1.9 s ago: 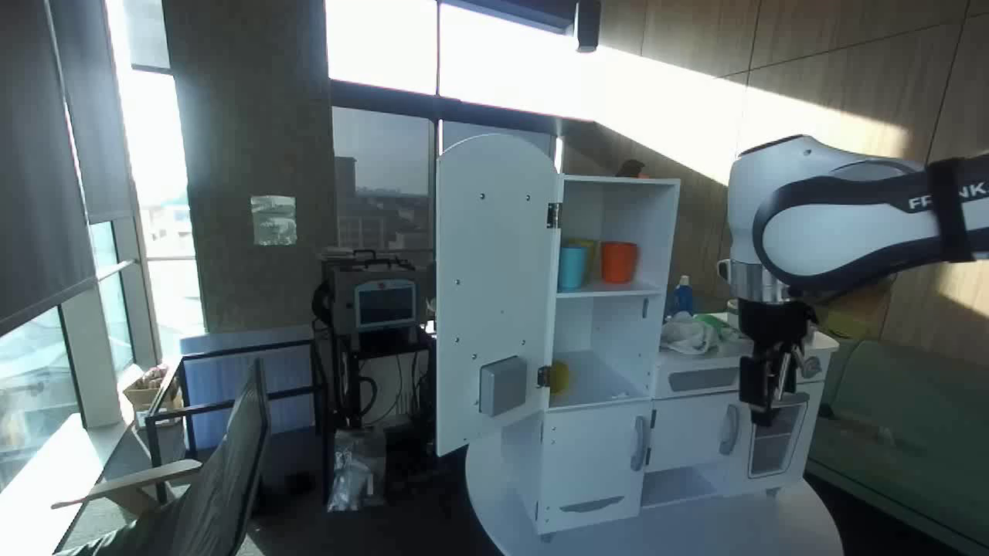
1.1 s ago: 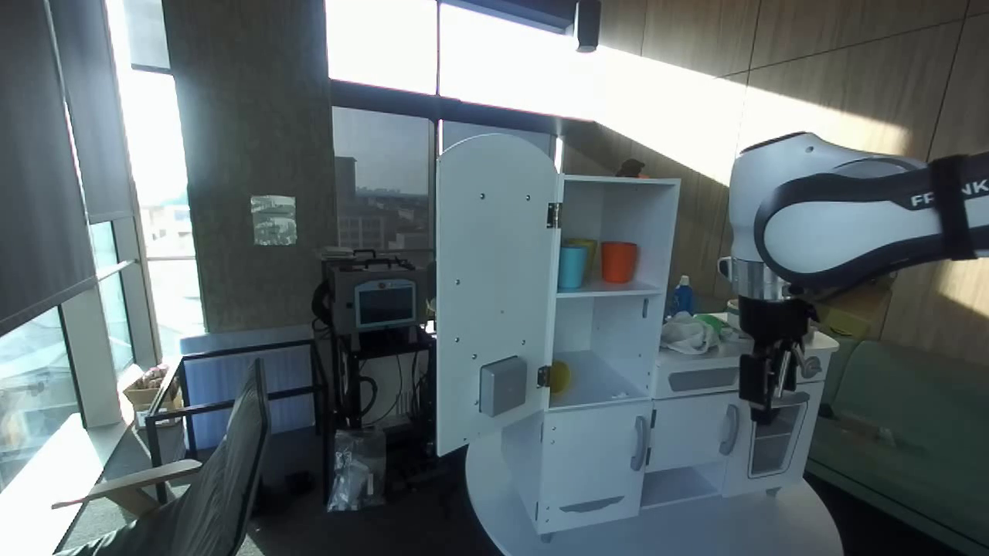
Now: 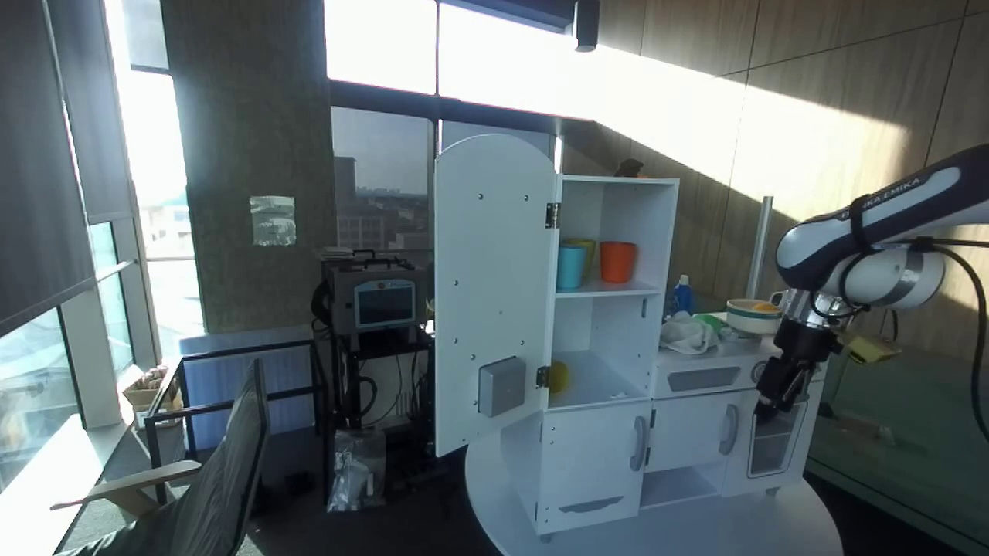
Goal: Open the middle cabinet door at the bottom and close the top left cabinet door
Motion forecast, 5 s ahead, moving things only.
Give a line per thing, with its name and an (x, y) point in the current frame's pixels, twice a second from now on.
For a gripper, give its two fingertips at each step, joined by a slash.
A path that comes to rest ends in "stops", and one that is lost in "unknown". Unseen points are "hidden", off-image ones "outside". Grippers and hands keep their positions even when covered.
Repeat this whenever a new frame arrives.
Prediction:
gripper: (782, 410)/(763, 417) (756, 418)/(735, 418) (761, 438)/(738, 436) (759, 434)/(736, 435) (757, 434)/(733, 436) (752, 434)/(727, 438) (744, 426)/(719, 433) (734, 432)/(720, 437) (740, 443)/(735, 445) (773, 474)/(758, 478) (799, 462)/(765, 457)

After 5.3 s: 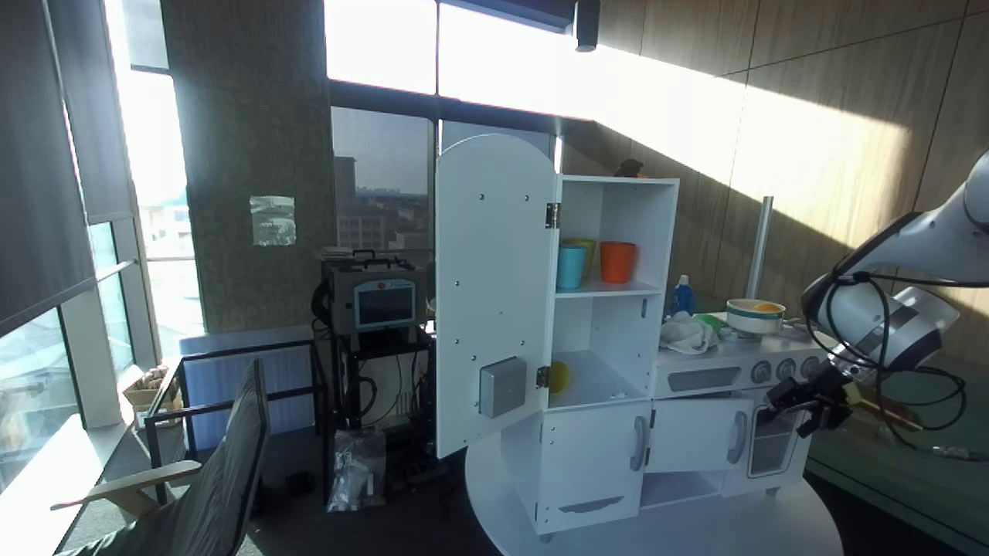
small white cabinet door with grey handle: (699, 434) (699, 434) (699, 434) (699, 434) (699, 434) (702, 439) (706, 444) (710, 451) (708, 464) (696, 478) (673, 486)
gripper: (799, 435)/(766, 421) (773, 384)/(749, 358) (756, 397)/(732, 366) (764, 417)/(736, 384) (764, 426)/(735, 393) (767, 449)/(735, 417) (788, 465)/(750, 433) (794, 471)/(750, 445) (783, 484)/(736, 465) (780, 503)/(732, 493) (746, 510)/(702, 507)

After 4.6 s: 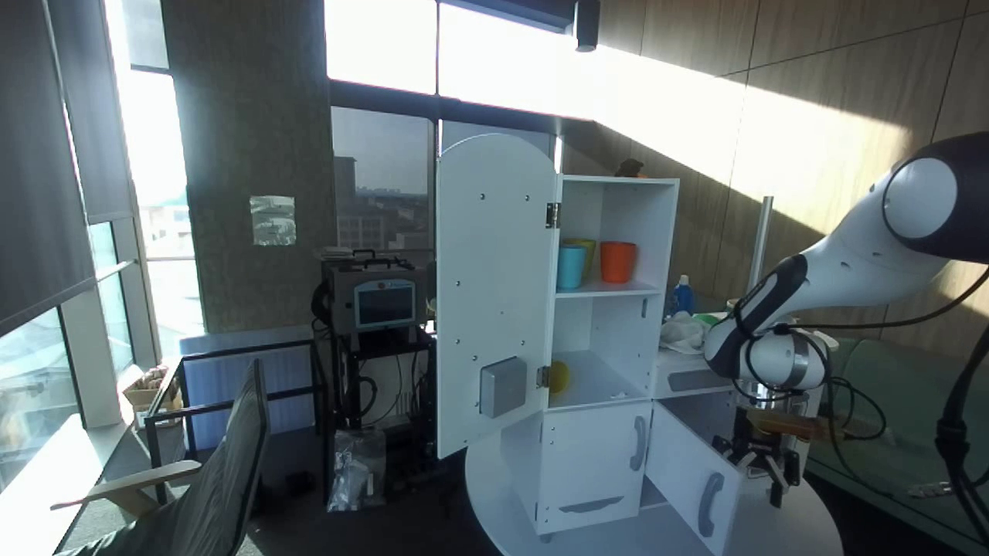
small white cabinet door with grey handle: (692, 480) (668, 488) (660, 489) stops
gripper: (775, 505)/(727, 497) (742, 513)/(699, 511) (735, 522)/(697, 522) (757, 513)/(717, 510) (792, 491)/(755, 489) (800, 491)/(763, 489) (763, 463)/(730, 467) (735, 413)/(710, 427) (717, 391)/(707, 417) (701, 381)/(703, 413) (701, 381)/(703, 413)

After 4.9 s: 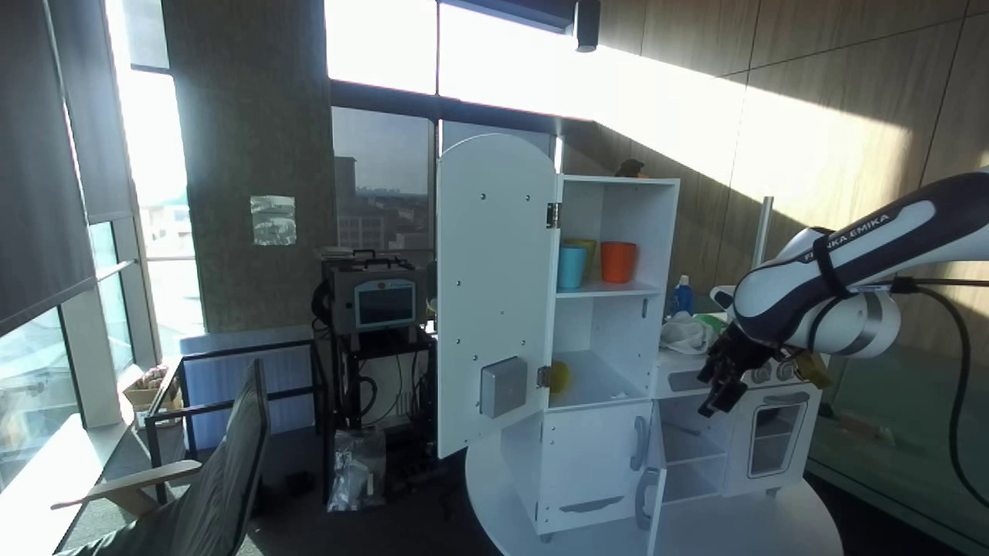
tall white arched cabinet door: (496, 289) (496, 289) (496, 289) (496, 289) (496, 289) (496, 289) (496, 289) (496, 289) (496, 289) (501, 292) (531, 300)
gripper: (701, 381)/(703, 413) (701, 381)/(704, 413) (676, 363)/(685, 401) (637, 288)/(652, 338) (565, 256)/(590, 335) (473, 275)/(492, 367) (403, 247)/(407, 325) (389, 230)/(385, 296) (407, 226)/(400, 283) (424, 218)/(416, 274) (465, 226)/(458, 281)

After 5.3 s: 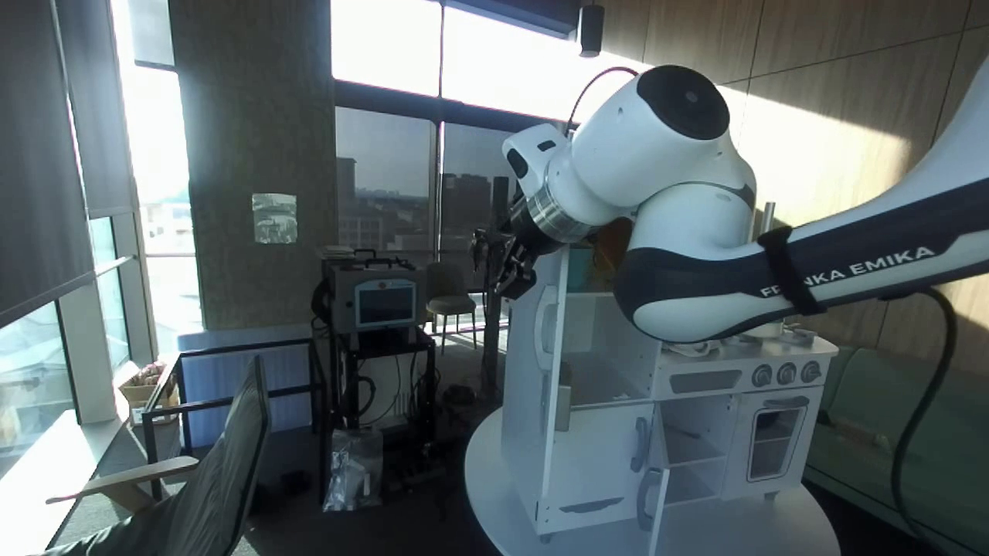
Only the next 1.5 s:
tall white arched cabinet door: (555, 304) (603, 301) (618, 291) (618, 283)
gripper: (502, 231)/(494, 284) (571, 228)/(562, 277) (628, 229)/(616, 276) (652, 250)/(635, 291)

